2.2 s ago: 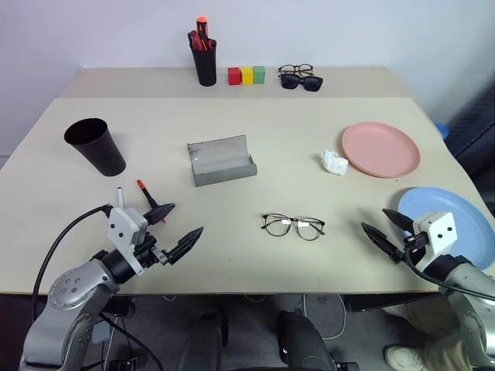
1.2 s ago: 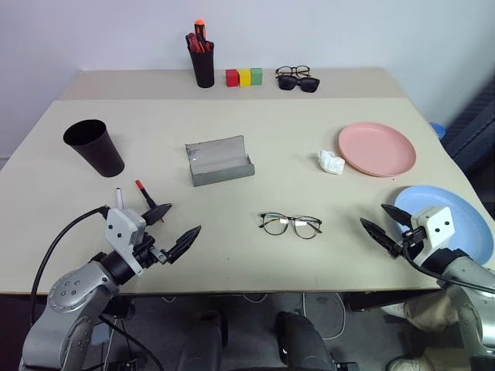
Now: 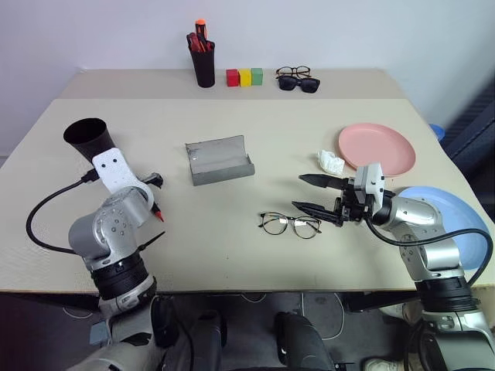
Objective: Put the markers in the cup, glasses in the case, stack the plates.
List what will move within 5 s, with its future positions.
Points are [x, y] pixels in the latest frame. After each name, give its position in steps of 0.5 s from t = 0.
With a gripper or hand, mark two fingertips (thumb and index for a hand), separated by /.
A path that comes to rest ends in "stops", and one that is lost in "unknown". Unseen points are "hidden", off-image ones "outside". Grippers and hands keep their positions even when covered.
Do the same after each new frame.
red and black marker: [150, 202] [148, 202] [151, 158] [99, 83] [57, 75] [59, 86] [71, 94] [74, 120] [73, 149] stops
grey glasses case: [220, 161] [220, 161] [220, 161] [220, 161] [218, 160] [217, 160] [217, 160] [214, 161] [210, 162] stops
thin-framed clear glasses: [291, 225] [291, 225] [291, 225] [291, 225] [289, 224] [288, 224] [288, 224] [285, 223] [281, 223] stops
blue plate: [444, 227] [444, 227] [442, 226] [443, 227] [441, 226] [440, 226] [440, 226] [434, 223] [427, 219] stops
crumpled white tissue: [331, 162] [331, 162] [331, 162] [331, 162] [329, 162] [329, 162] [329, 162] [324, 161] [318, 160] stops
left gripper: [124, 180]/[157, 178] [136, 194]/[152, 191] [146, 151]/[153, 150] [94, 76]/[101, 75] [51, 68]/[59, 67] [53, 79]/[60, 78] [66, 88]/[73, 87] [88, 113]/[114, 112] [113, 141]/[161, 140] [97, 181]/[135, 179] [99, 199]/[121, 196]
right gripper: [299, 176]/[292, 202] [297, 177]/[290, 203] [293, 174]/[286, 199] [286, 166]/[278, 191] [284, 163]/[274, 188] [284, 164]/[275, 188] [285, 165]/[276, 189] [287, 167]/[279, 191] [290, 169]/[282, 193] [279, 176]/[275, 203] [274, 180]/[271, 207]

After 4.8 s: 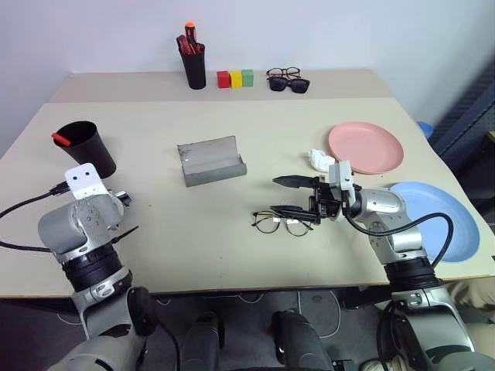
red and black marker: [76, 148] [72, 151] [77, 146] hidden hidden hidden [82, 139] stops
white and black marker: hidden [117, 204] [113, 95] [78, 95] [61, 102] [72, 123] [84, 144] [86, 148] stops
grey glasses case: [210, 162] [210, 162] [215, 161] [215, 161] [215, 161] [215, 161] [215, 161] [220, 173] [224, 195] [228, 197] [234, 196]
left gripper: [91, 199]/[124, 196] [110, 198]/[118, 196] [106, 87]/[114, 85] [71, 85]/[79, 84] [64, 92]/[74, 93] [129, 123]/[140, 130] [194, 154]/[206, 168] [212, 183]/[218, 194] [215, 210]/[218, 219] [219, 212]/[222, 221] [225, 210]/[228, 219]
right gripper: [272, 180]/[270, 207] [278, 179]/[273, 206] [276, 175]/[271, 200] [277, 174]/[271, 200] [279, 174]/[273, 199] [292, 175]/[283, 200] [304, 177]/[293, 201] [317, 182]/[303, 204] [327, 189]/[312, 210] [328, 194]/[313, 214] [329, 196]/[316, 216]

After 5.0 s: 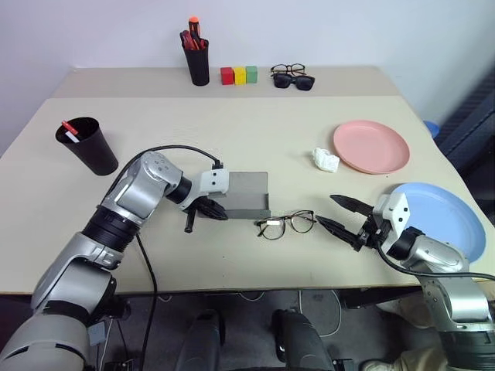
red and black marker: [80, 139] [80, 139] [80, 139] [80, 139] [80, 139] [80, 139] [80, 139] [79, 141] [75, 142] [71, 144] [71, 144]
white and black marker: [84, 148] [84, 148] [84, 148] [84, 148] [84, 148] [84, 148] [84, 148] [82, 150] [79, 152] [75, 153] [75, 153]
grey glasses case: [234, 196] [231, 191] [230, 189] [230, 189] [230, 189] [230, 189] [230, 189] [228, 189] [226, 190] stops
thin-framed clear glasses: [285, 224] [285, 224] [285, 224] [287, 224] [284, 224] [284, 224] [281, 217] [278, 217] [253, 198] [222, 179] [222, 196]
blue plate: [438, 224] [438, 224] [438, 224] [438, 224] [435, 222] [435, 222] [435, 222] [435, 222] [432, 221] [428, 219] [428, 219]
left gripper: [225, 210]/[228, 219] [221, 203]/[223, 220] [222, 198]/[225, 226] [199, 205]/[194, 244] [195, 212]/[184, 256] [198, 215]/[186, 260] [198, 215]/[187, 260] [189, 211]/[182, 254] [176, 216]/[173, 260] [166, 226]/[166, 272] [166, 224]/[168, 269]
right gripper: [329, 196]/[316, 216] [328, 197]/[314, 218] [314, 200]/[305, 223] [292, 203]/[289, 227] [285, 209]/[283, 231] [284, 210]/[282, 232] [283, 213]/[282, 221] [280, 215]/[280, 221] [256, 197]/[256, 202] [225, 179]/[225, 185] [222, 181]/[221, 200]
human hand: outside outside [460, 138]/[450, 126] [443, 146]/[432, 133] [438, 150]/[428, 139] [435, 146]/[425, 134] [434, 148]/[425, 139] [431, 145]/[422, 131] [429, 143]/[420, 129] [425, 139]/[415, 124] [428, 144]/[421, 134]

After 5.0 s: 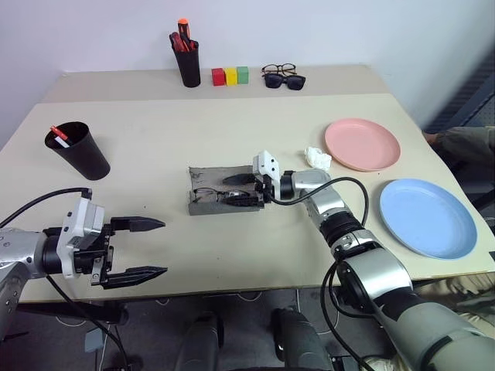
red and black marker: [71, 144] [76, 141] [80, 139] [80, 139] [80, 139] [80, 139] [80, 139] [80, 139] [80, 139] [79, 140] [76, 142]
white and black marker: [75, 153] [80, 151] [84, 149] [84, 149] [84, 149] [84, 149] [84, 149] [84, 149] [84, 149] [83, 150] [80, 151]
grey glasses case: [224, 190] [227, 190] [230, 190] [231, 191] [230, 201] stops
blue plate: [428, 219] [433, 221] [436, 223] [436, 223] [436, 223] [436, 223] [436, 222] [436, 219] [414, 150] [389, 125] [377, 134]
left gripper: [166, 224]/[168, 269] [166, 172]/[177, 206] [193, 165]/[198, 179] [222, 162]/[224, 166] [221, 192]/[222, 196] [267, 194]/[262, 211] [272, 193]/[268, 224] [275, 189]/[272, 224] [269, 187]/[270, 221] [255, 184]/[262, 218] [245, 178]/[255, 211]
right gripper: [222, 181]/[221, 200] [271, 178]/[267, 211] [321, 202]/[306, 235] [357, 216]/[333, 247] [358, 209]/[331, 236] [397, 218]/[364, 232] [398, 218]/[375, 228] [397, 216]/[387, 220] [379, 156]/[373, 161] [354, 133]/[346, 140] [338, 140]/[323, 151]
human hand: [428, 144]/[421, 134] [431, 143]/[423, 131] [442, 142]/[431, 129] [451, 138]/[438, 125] outside outside outside outside outside outside outside

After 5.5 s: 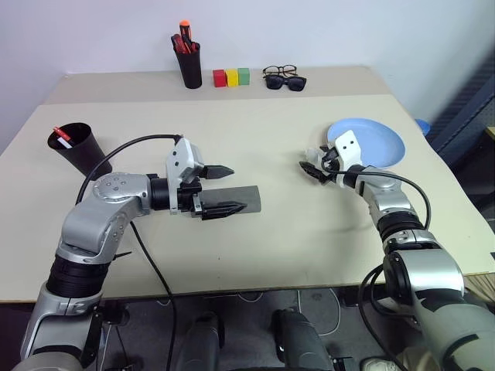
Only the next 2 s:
crumpled white tissue: [319, 159] [322, 150] [326, 139] [348, 141] [346, 142]
left gripper: [234, 172]/[247, 205] [235, 164]/[251, 195] [234, 158]/[254, 187] [234, 161]/[255, 188] [212, 165]/[236, 187]
right gripper: [321, 146]/[299, 162] [323, 146]/[308, 156] [329, 141]/[320, 145] [357, 119]/[351, 126] [360, 116]/[333, 136]

